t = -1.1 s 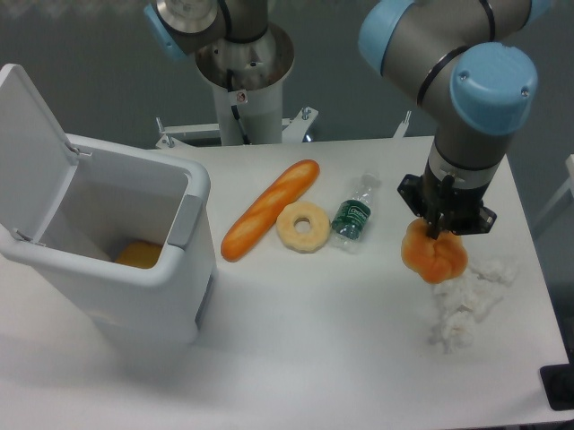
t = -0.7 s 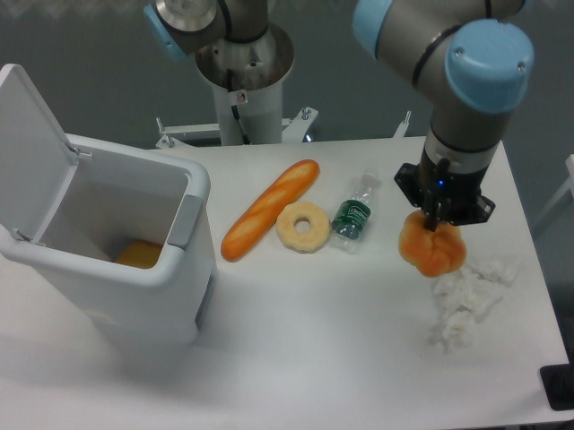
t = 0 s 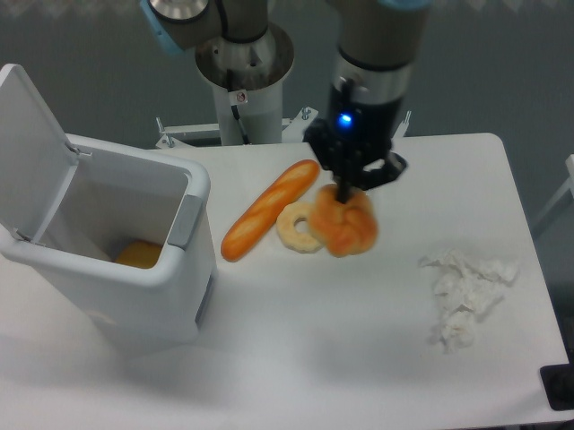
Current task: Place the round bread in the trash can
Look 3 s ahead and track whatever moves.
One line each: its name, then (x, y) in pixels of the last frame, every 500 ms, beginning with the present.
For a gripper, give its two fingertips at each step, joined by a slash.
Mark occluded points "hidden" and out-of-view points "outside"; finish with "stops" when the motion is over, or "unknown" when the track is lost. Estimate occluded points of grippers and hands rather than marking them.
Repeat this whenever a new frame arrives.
round orange bread bun: (343, 221) (223, 210) (142, 195) hidden hidden hidden hidden
gripper: (342, 191)/(342, 191) (218, 179)/(218, 179) (146, 162)/(146, 162) (143, 173)/(99, 134) (298, 201)/(239, 177) (439, 211)/(384, 186) (496, 260)/(447, 231)

